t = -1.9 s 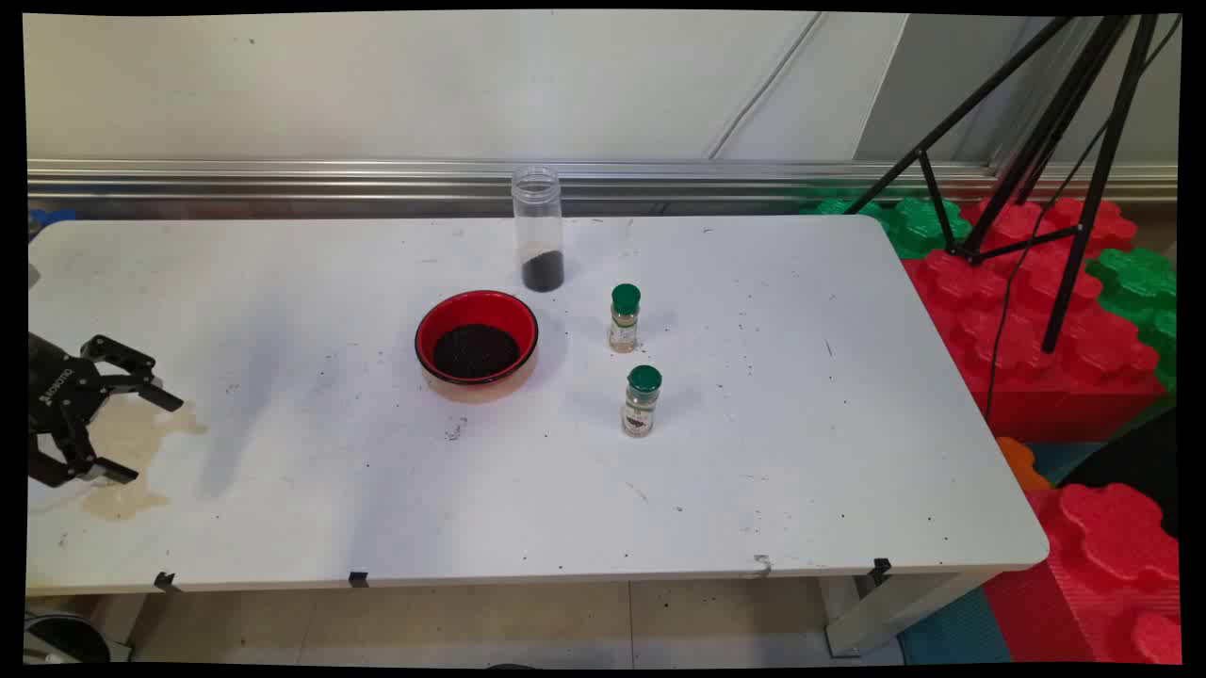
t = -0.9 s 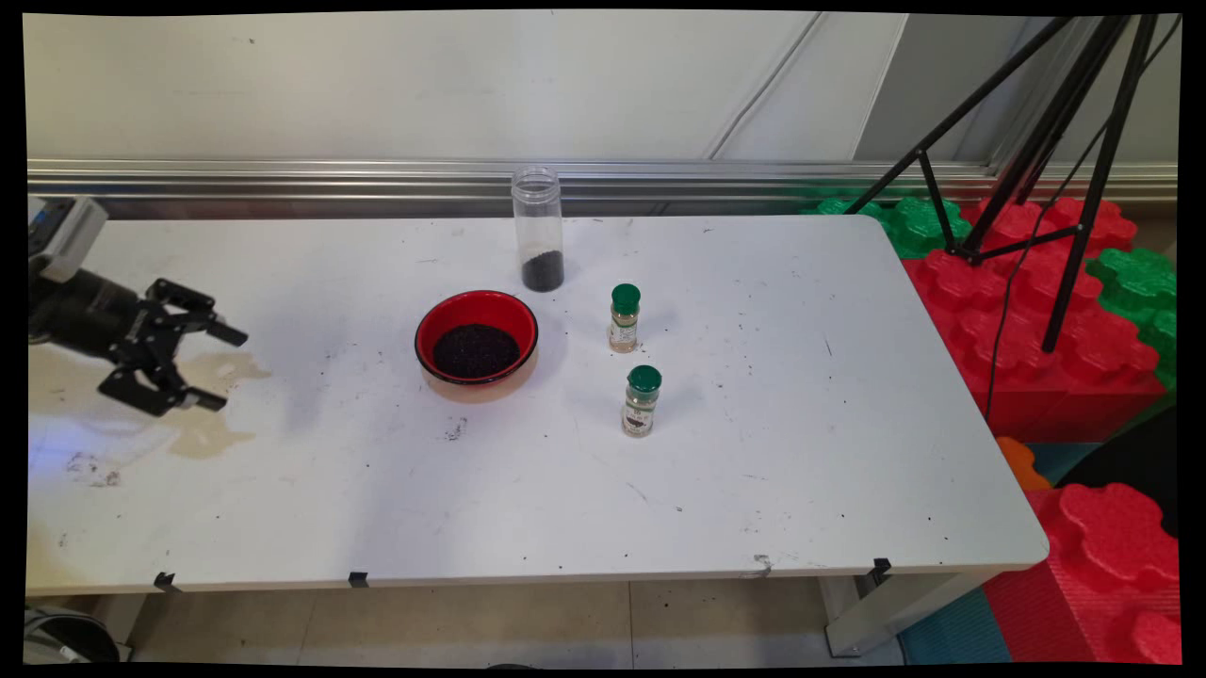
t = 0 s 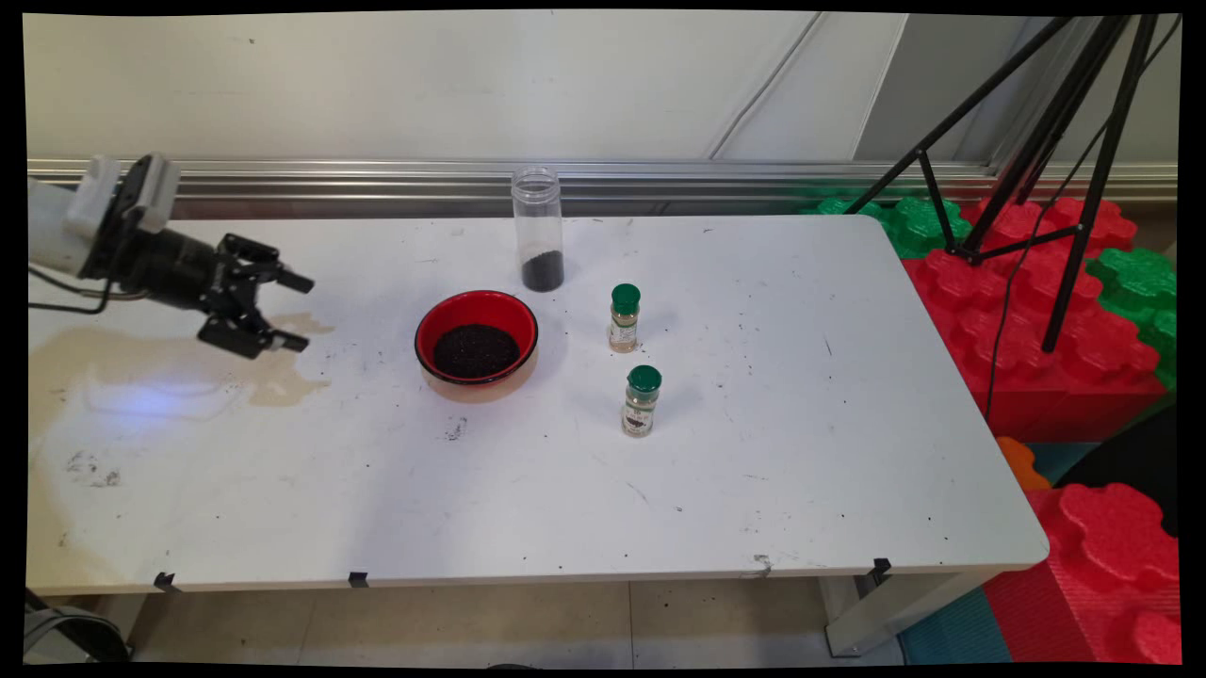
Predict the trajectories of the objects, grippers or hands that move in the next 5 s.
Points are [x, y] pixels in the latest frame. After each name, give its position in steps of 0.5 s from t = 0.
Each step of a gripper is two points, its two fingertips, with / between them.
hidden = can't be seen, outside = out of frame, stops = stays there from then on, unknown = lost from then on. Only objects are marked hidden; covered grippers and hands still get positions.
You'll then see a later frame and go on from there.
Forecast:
black two-finger robot gripper: [311, 286]/[307, 345] [350, 266]/[351, 322] [390, 247]/[394, 299] [421, 243]/[427, 295] [448, 237]/[457, 287] [470, 230]/[480, 277] [491, 226]/[502, 271] [510, 226]/[522, 271] [525, 224]/[538, 269] [536, 221]/[549, 265] [547, 224]/[559, 259]

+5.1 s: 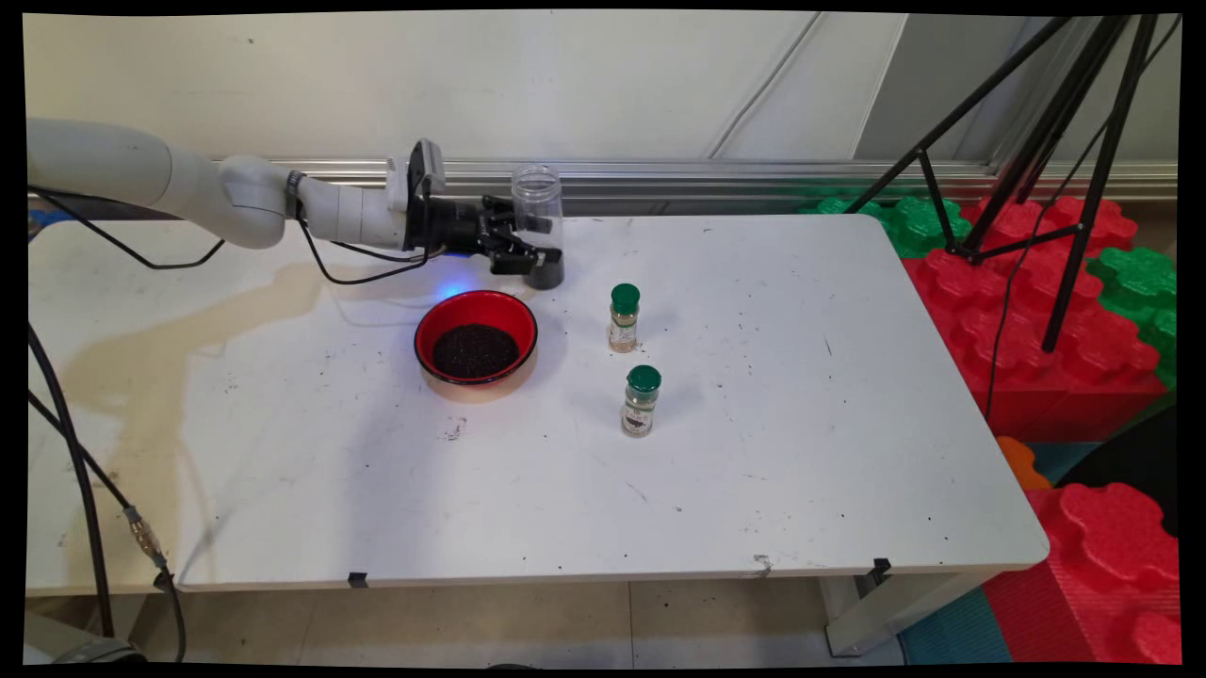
clear plastic jar: [539, 230] [539, 230] [532, 225] [517, 220] [498, 218] [480, 221] [472, 225] [464, 228] [459, 240] stops
black two-finger robot gripper: [550, 226]/[562, 256] [552, 228]/[560, 255] [544, 224]/[551, 253] [531, 217]/[536, 248] [511, 214]/[513, 247] [493, 213]/[493, 252] [487, 209]/[484, 255] [481, 206]/[475, 258] [481, 219]/[470, 267] [483, 229]/[466, 269] [484, 232]/[465, 265]

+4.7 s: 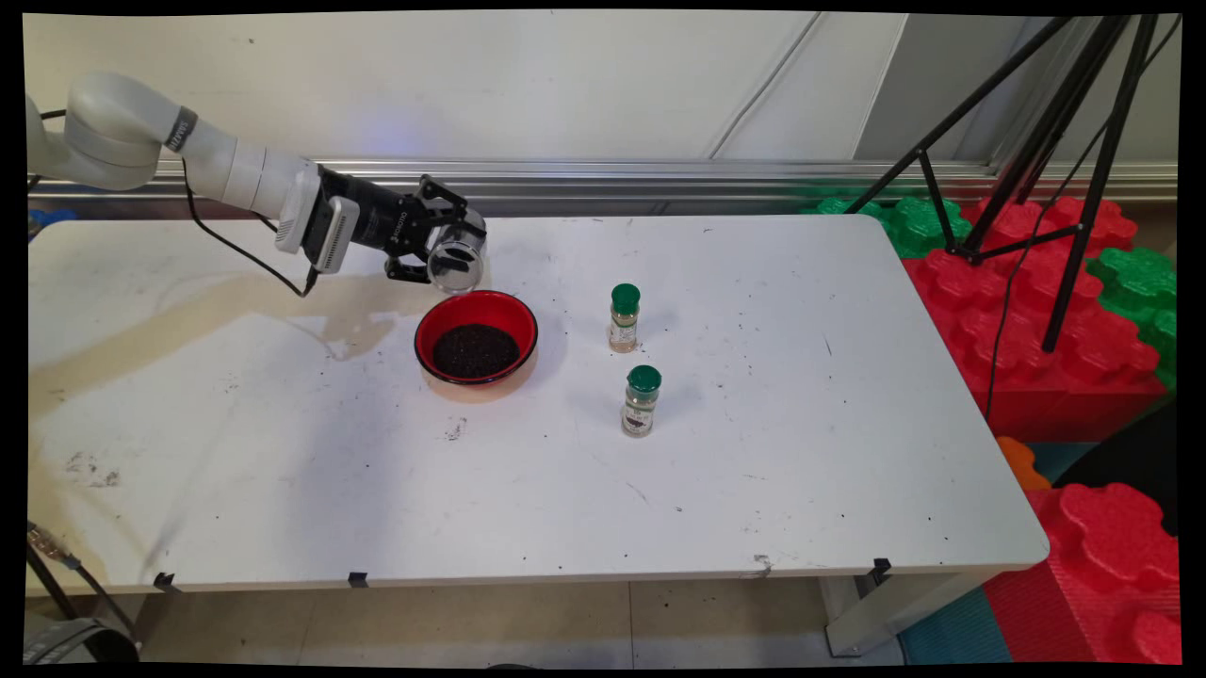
clear plastic jar: [456, 249] [455, 249] [454, 249] [456, 249] [460, 249] [465, 242] [470, 236] [473, 230] [475, 228] stops
black two-finger robot gripper: [484, 232]/[465, 269] [484, 232]/[465, 261] [484, 232]/[465, 252] [488, 234]/[471, 245] [492, 235]/[477, 241] [495, 230]/[482, 233] [499, 224]/[487, 224] [503, 220]/[491, 217] [505, 222]/[496, 215] stops

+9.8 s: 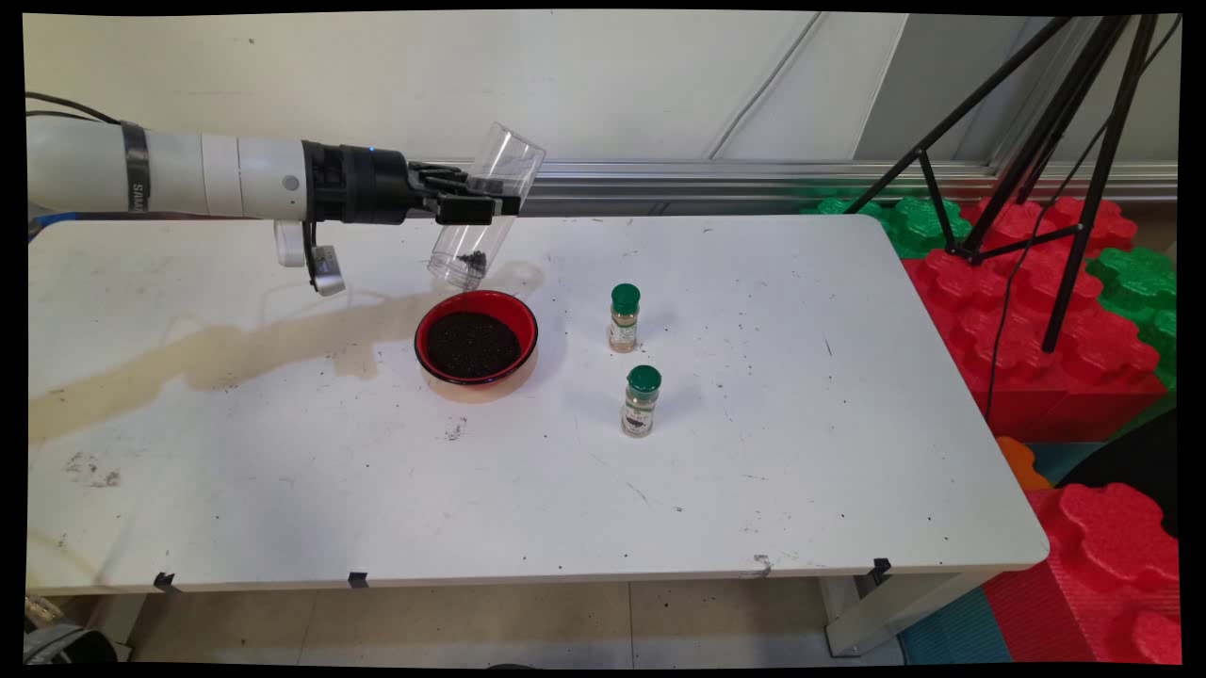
clear plastic jar: [488, 207] [487, 208] [485, 209] [484, 212] [484, 216] [483, 217] [476, 212] [467, 208] [458, 211] stops
black two-finger robot gripper: [518, 194]/[520, 207] [512, 192]/[519, 210] [506, 191]/[517, 213] [503, 193]/[516, 218] [506, 199]/[516, 221] [509, 203]/[514, 218] [504, 200]/[507, 209] [496, 199]/[499, 199] [486, 202]/[490, 193] [477, 208]/[483, 190] [471, 221]/[480, 192]

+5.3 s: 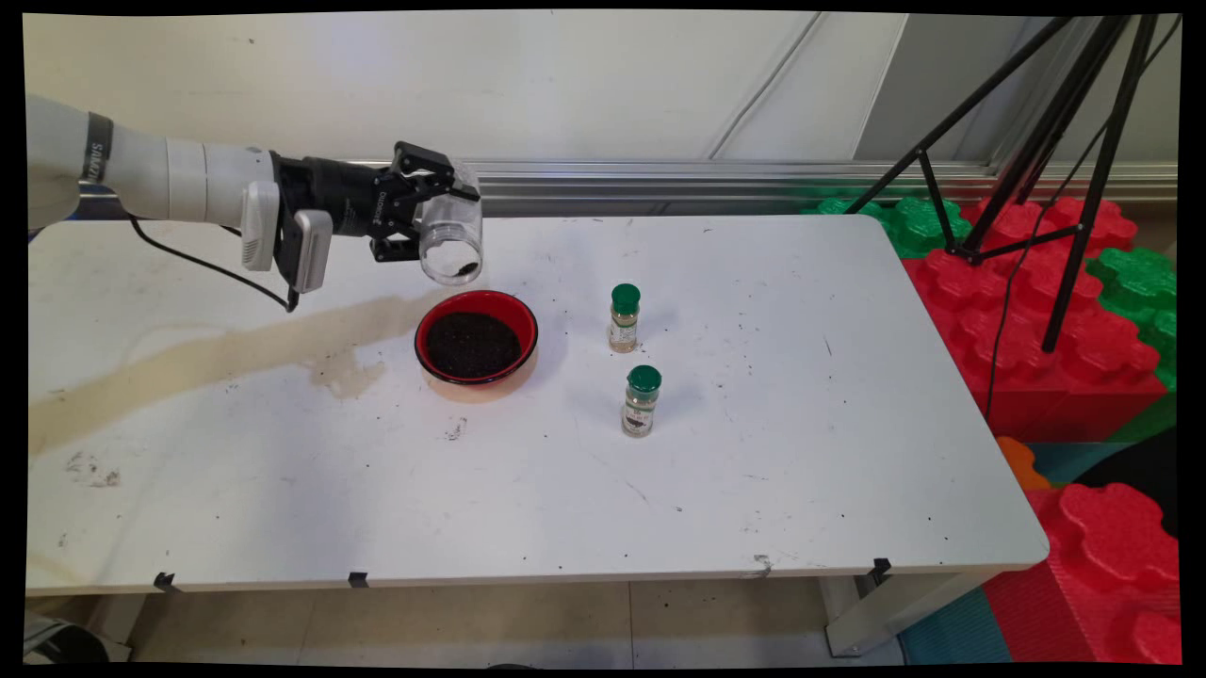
clear plastic jar: [452, 220] [454, 224] [458, 221] [461, 217] [465, 223] [469, 229] [472, 262] [475, 301] [477, 342] [477, 382] [473, 417]
black two-finger robot gripper: [469, 230]/[479, 194] [469, 246]/[477, 198] [474, 226]/[478, 225] [478, 205]/[479, 254] [483, 216]/[485, 264] [488, 229]/[491, 273] [492, 262]/[495, 304] [496, 302]/[497, 344] [498, 343]/[499, 386] [498, 382]/[497, 427] [495, 414]/[491, 461]

